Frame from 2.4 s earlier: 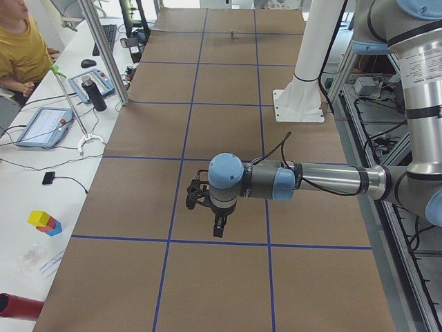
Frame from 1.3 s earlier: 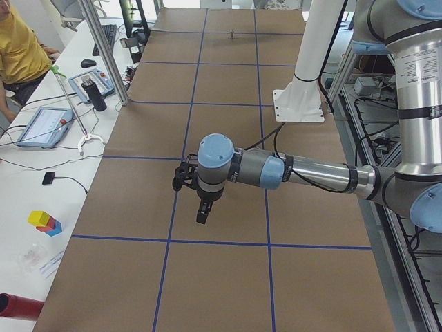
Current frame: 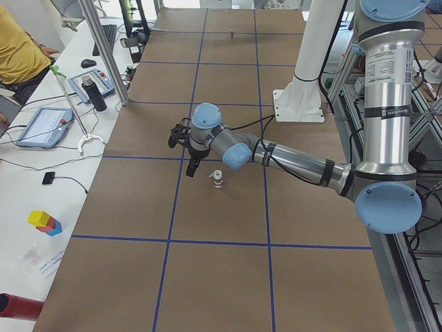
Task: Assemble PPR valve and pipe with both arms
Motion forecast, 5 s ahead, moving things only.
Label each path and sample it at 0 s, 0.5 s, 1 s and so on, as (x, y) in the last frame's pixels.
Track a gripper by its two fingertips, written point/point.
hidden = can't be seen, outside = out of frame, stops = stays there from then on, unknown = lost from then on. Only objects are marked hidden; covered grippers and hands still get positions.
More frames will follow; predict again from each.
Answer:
white PPR valve: (218, 178) (218, 178) (218, 178) (218, 178) (218, 178) (218, 172) (213, 142) (210, 119) (209, 103) (209, 96) (210, 96)
robot's left gripper: (192, 174)/(200, 156) (206, 176)/(211, 159) (213, 180)/(218, 165) (214, 184)/(219, 169) (215, 184)/(219, 173) (218, 179)/(221, 171) (213, 150)/(215, 144) (211, 116)/(211, 110) (210, 97)/(210, 93) stops

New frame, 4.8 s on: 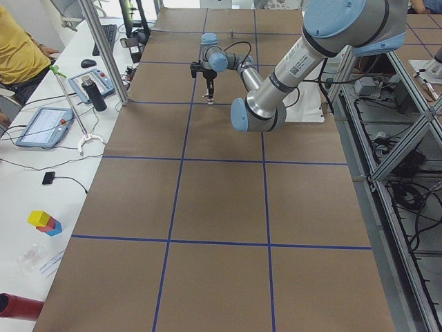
robot's left gripper: (211, 98)/(210, 94) (210, 99)/(210, 93) (210, 99)/(209, 90) (209, 94)/(209, 84) (200, 105)/(204, 94) (180, 146)/(191, 134) (174, 208)/(187, 189) (179, 230)/(191, 207) stops
robot's right gripper: (220, 4)/outside (220, 4)/outside (220, 4)/outside (220, 4)/outside (220, 3)/outside (221, 3)/outside (224, 6)/(222, 0) (228, 17)/(226, 12) (230, 30)/(229, 24) (234, 35)/(232, 29) (234, 35)/(233, 31)

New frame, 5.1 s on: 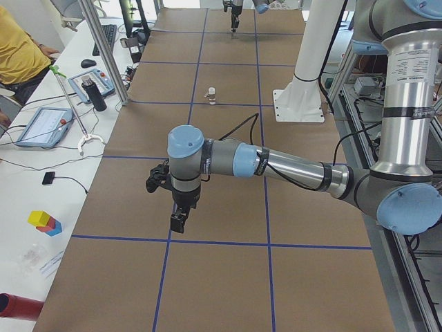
small metal pipe fitting: (232, 33) (232, 33) (232, 33) (230, 34) (226, 37) (220, 37) (212, 37) (208, 53) (209, 64) (210, 75) (212, 83)
robot's left gripper: (181, 231)/(193, 209) (180, 231)/(192, 209) (180, 230)/(192, 208) (180, 231)/(192, 208) (185, 236)/(196, 213) (209, 244)/(215, 219) (217, 243)/(220, 217) stops
robot's right gripper: (234, 35)/(233, 31) (234, 36)/(232, 32) (233, 36)/(232, 33) (233, 36)/(232, 34) (228, 38)/(227, 36) (221, 39)/(220, 37) (213, 38)/(213, 36) (209, 54)/(209, 51) (207, 70)/(209, 68) (211, 82)/(213, 79) (212, 83)/(215, 80)

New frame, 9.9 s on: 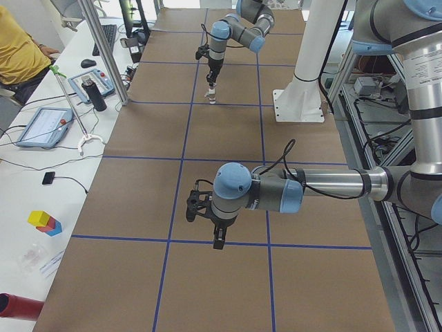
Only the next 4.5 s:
robot's left gripper: (217, 243)/(221, 217) (217, 243)/(220, 217) (217, 244)/(221, 218) (215, 245)/(219, 220) (205, 239)/(211, 215) (197, 238)/(204, 214) (197, 238)/(204, 214) (199, 243)/(206, 219) (198, 247)/(204, 222) (199, 249)/(205, 224)
robot's right gripper: (211, 87)/(214, 84) (210, 89)/(215, 80) (202, 80)/(207, 71) (183, 52)/(187, 44) (182, 28)/(183, 21) (197, 19)/(197, 12) (210, 11)/(209, 5) (212, 7)/(212, 1) stops

